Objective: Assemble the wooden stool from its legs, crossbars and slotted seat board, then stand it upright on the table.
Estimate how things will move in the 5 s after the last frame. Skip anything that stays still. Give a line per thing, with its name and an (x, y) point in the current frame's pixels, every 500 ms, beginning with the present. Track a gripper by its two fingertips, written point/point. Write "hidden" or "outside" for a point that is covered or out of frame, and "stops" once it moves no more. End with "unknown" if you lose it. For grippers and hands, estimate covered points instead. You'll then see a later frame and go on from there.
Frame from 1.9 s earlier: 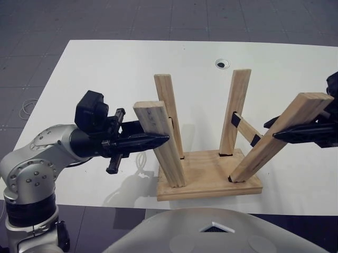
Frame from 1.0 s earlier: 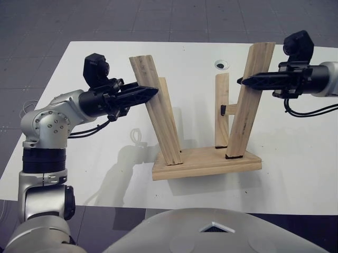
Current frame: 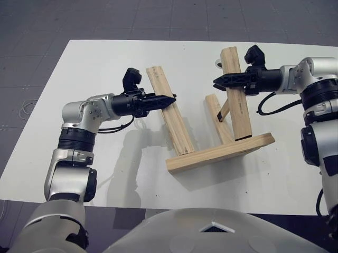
wooden stool: (208, 123) (209, 120) (209, 120) (209, 120) (211, 118) (216, 114) (217, 110) (215, 107) stops
left gripper: (176, 100)/(176, 95) (166, 95)/(158, 91) (156, 102)/(151, 98) (158, 144)/(156, 132) (173, 169)/(166, 153) (176, 145)/(167, 132) (177, 136)/(171, 120) (173, 139)/(166, 122) (175, 140)/(170, 121) (176, 138)/(174, 119) (176, 135)/(174, 121)
right gripper: (213, 81)/(213, 86) (223, 71)/(221, 82) (240, 60)/(237, 76) (264, 92)/(265, 94) (267, 146)/(271, 127) (249, 153)/(253, 131) (238, 148)/(245, 122) (236, 149)/(245, 122) (238, 148)/(246, 128) (238, 144)/(245, 131) (238, 140)/(243, 130)

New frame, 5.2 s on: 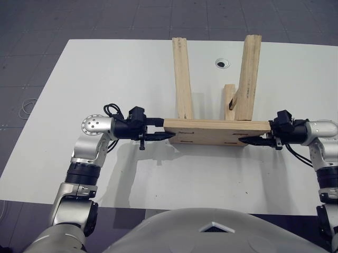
wooden stool: (214, 104) (207, 102) (211, 104) (212, 113) (213, 123) (212, 124) (207, 113) (196, 83) (189, 61) (191, 64) (193, 67)
left gripper: (176, 134)/(173, 123) (170, 134)/(167, 123) (170, 133)/(166, 122) (165, 136)/(160, 123) (159, 137)/(153, 125) (154, 127)/(147, 118) (147, 103)/(140, 100) (138, 61)/(133, 67) (137, 30)/(133, 44) (147, 36)/(140, 53) (156, 42)/(146, 62)
right gripper: (238, 139)/(242, 130) (233, 135)/(238, 126) (243, 135)/(246, 125) (247, 142)/(251, 130) (256, 146)/(257, 134) (260, 138)/(260, 127) (257, 115)/(256, 110) (240, 74)/(241, 79) (228, 42)/(231, 54) (229, 41)/(231, 66) (231, 41)/(231, 77)

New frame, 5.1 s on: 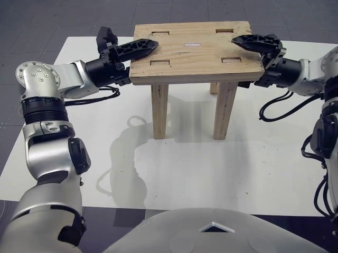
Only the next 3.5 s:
wooden stool: (194, 67) (194, 67) (194, 67) (194, 67) (196, 73) (198, 75) stops
left gripper: (158, 44)/(147, 64) (132, 35)/(134, 60) outside outside outside (112, 16)/(145, 11) (74, 36)/(104, 28) (86, 69)/(115, 69)
right gripper: (231, 41)/(231, 80) (245, 38)/(243, 72) outside outside outside (235, 11)/(262, 6) (276, 34)/(307, 31) (265, 84)/(292, 77)

